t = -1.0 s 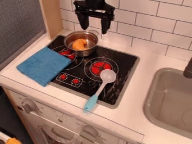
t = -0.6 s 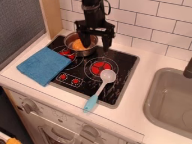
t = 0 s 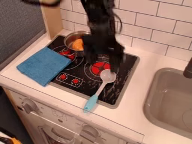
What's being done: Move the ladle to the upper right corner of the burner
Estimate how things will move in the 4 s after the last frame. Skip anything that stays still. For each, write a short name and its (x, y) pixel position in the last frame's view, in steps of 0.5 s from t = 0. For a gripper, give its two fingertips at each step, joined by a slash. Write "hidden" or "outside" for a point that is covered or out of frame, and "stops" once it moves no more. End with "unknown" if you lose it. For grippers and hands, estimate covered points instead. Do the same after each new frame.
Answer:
white ladle with light blue handle: (101, 89) (101, 89) (100, 88) (99, 88) (98, 88) (102, 85) (108, 76) (119, 61) (123, 55)
black robot gripper: (91, 64)/(114, 72) (89, 89)/(110, 100) (86, 93)/(104, 102) (84, 97)/(98, 104) (81, 102)/(92, 106) (85, 99)/(96, 103) (93, 90)/(104, 95) (107, 75)/(118, 79) (114, 68)/(124, 72)

